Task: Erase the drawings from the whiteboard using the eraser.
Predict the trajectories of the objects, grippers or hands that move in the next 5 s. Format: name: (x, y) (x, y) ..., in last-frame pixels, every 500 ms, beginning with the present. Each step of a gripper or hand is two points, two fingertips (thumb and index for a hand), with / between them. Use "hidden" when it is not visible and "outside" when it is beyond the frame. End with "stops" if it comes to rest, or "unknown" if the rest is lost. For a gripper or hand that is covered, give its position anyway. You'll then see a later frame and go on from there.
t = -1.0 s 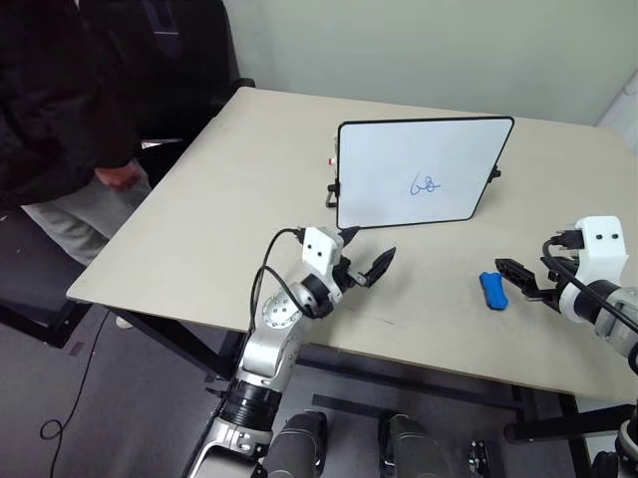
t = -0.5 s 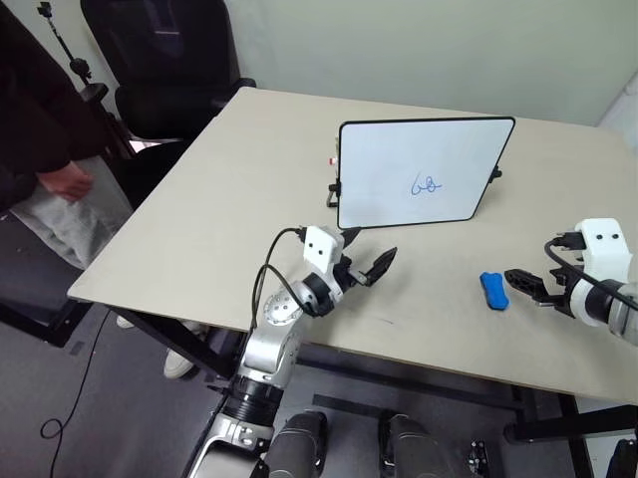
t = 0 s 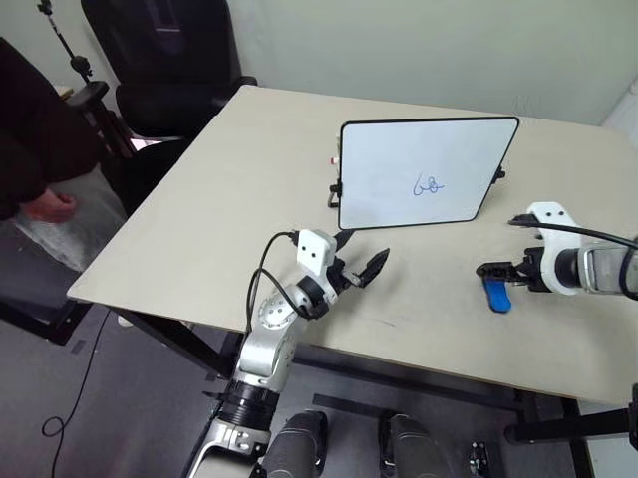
blue bone-shaped eraser: (497, 295) (497, 295) (497, 295) (497, 295) (497, 295) (484, 272) (463, 234) (436, 185) (408, 181) (400, 183) (429, 187)
left gripper: (354, 229)/(390, 248) (359, 236)/(395, 254) (361, 237)/(398, 254) (360, 238)/(397, 255) (360, 239)/(397, 256) (359, 238)/(395, 255) (356, 236)/(393, 253) (357, 230)/(393, 248) (349, 228)/(385, 245) (341, 222)/(376, 240) (334, 220)/(370, 237)
right gripper: (477, 271)/(514, 268) (480, 285)/(520, 278) (477, 289)/(518, 283) (483, 291)/(512, 286) (489, 292)/(505, 288) (478, 269)/(490, 266) (457, 232)/(469, 229) (430, 183)/(442, 184) (402, 180)/(414, 181) (393, 182)/(405, 183) (417, 189)/(431, 190)
human hand: (76, 202)/(70, 212) (103, 205)/(98, 213) (103, 202)/(98, 210) (104, 204)/(99, 211) (105, 205)/(100, 212) (106, 204)/(101, 211) (106, 202)/(101, 209) (103, 202)/(99, 210) (103, 204)/(99, 211) (102, 206)/(98, 213) (108, 204)/(104, 211)

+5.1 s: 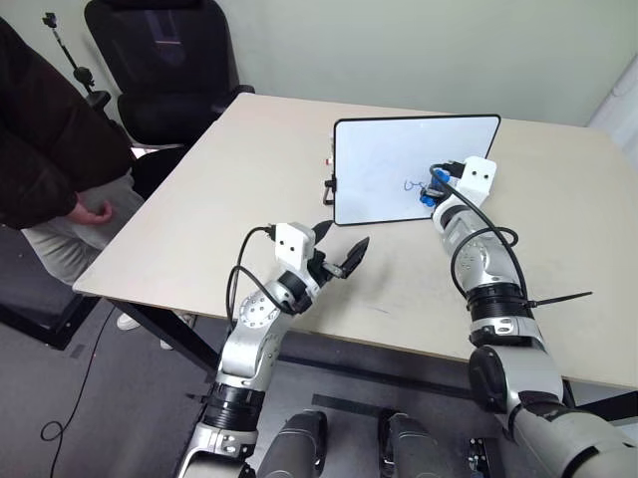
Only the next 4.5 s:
blue bone-shaped eraser: (435, 188) (400, 185) (400, 186) (416, 193) (404, 194) (409, 193) (399, 190) (430, 199) (473, 255) (472, 272)
left gripper: (333, 220)/(369, 237) (331, 220)/(367, 237) (331, 220)/(367, 237) (330, 220)/(366, 237) (330, 221)/(367, 237) (330, 221)/(366, 237) (331, 221)/(367, 237) (336, 221)/(372, 238) (348, 224)/(384, 240) (348, 226)/(385, 242)
right gripper: (422, 190)/(436, 191) (388, 189)/(402, 190) (387, 190)/(401, 190) (401, 194)/(416, 194) (390, 194)/(405, 194) (396, 191)/(410, 192) (387, 188)/(402, 189) (424, 198)/(436, 199) (468, 252)/(480, 251) (463, 246)/(495, 244)
human hand: (109, 204)/(105, 211) (90, 212)/(85, 218) (91, 211)/(86, 218) (95, 210)/(90, 217) (92, 213)/(87, 220) (93, 212)/(88, 219) (93, 213)/(89, 220) (101, 208)/(97, 215) (103, 210)/(98, 217) (106, 210)/(101, 217)

